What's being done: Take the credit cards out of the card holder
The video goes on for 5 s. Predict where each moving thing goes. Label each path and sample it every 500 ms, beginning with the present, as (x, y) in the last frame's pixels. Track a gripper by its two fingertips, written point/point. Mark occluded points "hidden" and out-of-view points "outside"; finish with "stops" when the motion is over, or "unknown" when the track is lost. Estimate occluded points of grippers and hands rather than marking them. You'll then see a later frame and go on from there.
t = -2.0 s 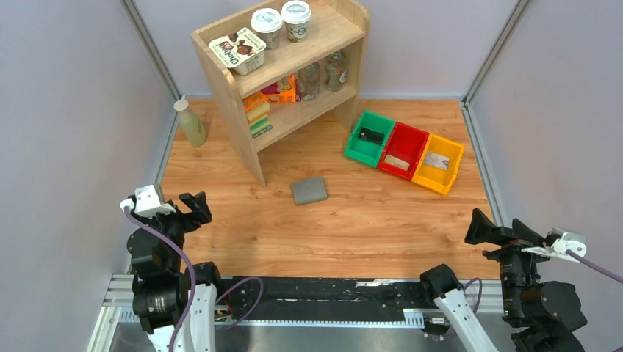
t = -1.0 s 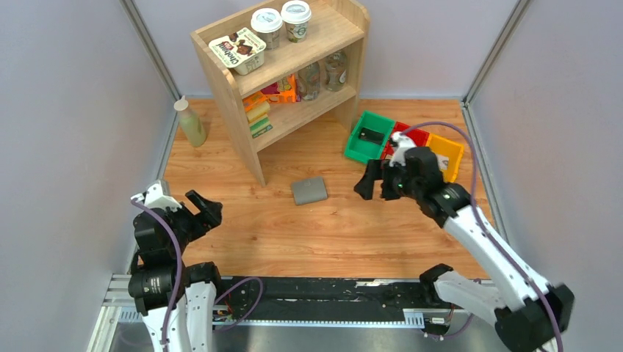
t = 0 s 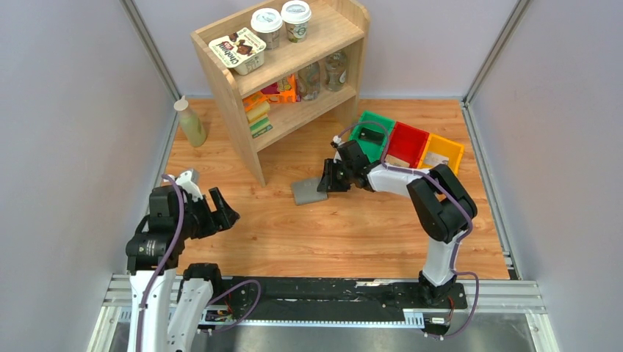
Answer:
grey card holder: (310, 191) (315, 206) (320, 222) (321, 227) (321, 227) (323, 222) (329, 212) stops
robot's left gripper: (216, 224)/(239, 215) (241, 234)/(260, 226) (268, 236)/(288, 232) (278, 233)/(298, 229) (278, 230)/(297, 226) (269, 222)/(292, 218) (249, 213)/(275, 209) (241, 217)/(267, 213) (271, 219)/(294, 217) (289, 219)/(311, 216) (304, 216)/(324, 213)
robot's right gripper: (319, 189)/(325, 189) (331, 211)/(331, 211) (339, 219)/(352, 220) (334, 220)/(344, 218) (332, 223)/(334, 223) (346, 205)/(346, 205) (338, 221)/(339, 220) (313, 219)/(329, 208) (337, 213)/(351, 212) (335, 218)/(347, 219) (336, 213)/(346, 215)

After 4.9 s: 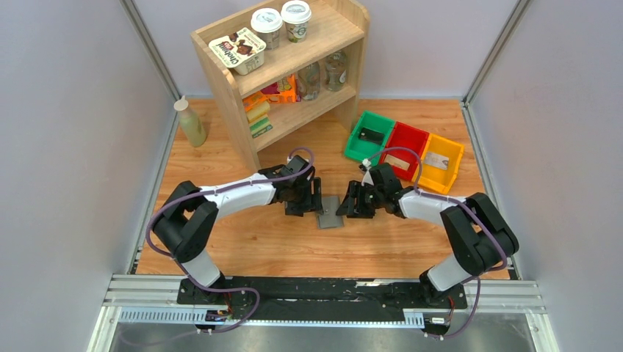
robot's left gripper: (304, 215)/(324, 213) (312, 216)/(328, 214) (318, 217)/(327, 216) (319, 219)/(324, 217) (317, 219)/(322, 218) (316, 212)/(328, 211) (322, 215)/(334, 215) (322, 215)/(331, 216) (323, 216)/(323, 216) (302, 227)/(302, 227) (303, 228)/(303, 228)
robot's right gripper: (337, 214)/(346, 216) (336, 214)/(344, 216) (334, 215)/(342, 217) (333, 216)/(341, 217) (336, 217)/(336, 217) (339, 219)/(339, 219) (340, 219)/(340, 219) (339, 219)/(339, 219) (339, 219)/(339, 219) (339, 219)/(354, 220) (316, 221)/(341, 212)

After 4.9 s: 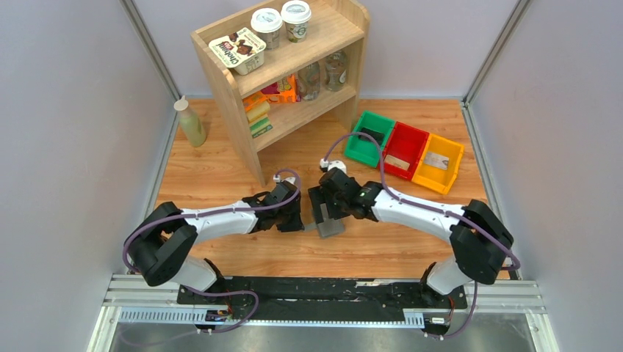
grey card holder: (328, 220) (329, 220) (330, 220) (332, 220) (334, 215) (329, 216) (316, 218) (311, 219) stops
robot's left gripper: (303, 228)/(303, 228) (303, 227)/(303, 227) (299, 228)/(299, 228) (295, 229)/(295, 229) (308, 210)/(308, 210) (326, 203)/(326, 203) (289, 225)/(289, 225) (287, 228)/(287, 228) (287, 228)/(287, 228) (285, 229)/(285, 229) (266, 232)/(278, 228)
robot's right gripper: (317, 216)/(343, 208) (322, 226)/(347, 216) (341, 209)/(346, 208) (352, 221)/(353, 221) (344, 220)/(356, 220) (347, 210)/(368, 211) (333, 213)/(349, 214) (323, 214)/(339, 214) (315, 219)/(329, 218) (304, 218)/(314, 217) (288, 230)/(302, 228)

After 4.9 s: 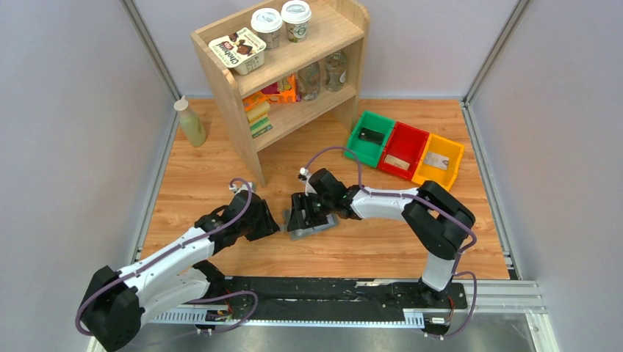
robot's left gripper: (267, 232)/(279, 228) (264, 225)/(279, 221) (286, 205)/(300, 201) (314, 207)/(324, 204) (295, 223)/(300, 221) (289, 227)/(294, 225) (289, 227)/(294, 225) (305, 197)/(310, 194) (308, 213)/(314, 210) (311, 215)/(316, 211) (316, 214)/(319, 212)
robot's right gripper: (288, 229)/(301, 227) (286, 227)/(301, 224) (307, 204)/(322, 200) (345, 208)/(359, 207) (330, 206)/(339, 205) (315, 205)/(319, 205) (318, 215)/(321, 215) (319, 214)/(322, 214) (320, 213)/(322, 213) (322, 214)/(325, 214) (323, 215)/(327, 215)

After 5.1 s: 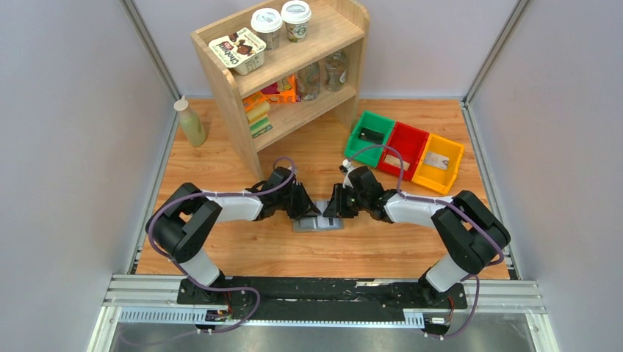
robot's left gripper: (318, 215)/(321, 213) (318, 217)/(322, 214) (316, 217)/(322, 213) (317, 216)/(322, 213) (318, 217)/(319, 216) (318, 217)/(318, 217) (316, 220)/(317, 219) stops

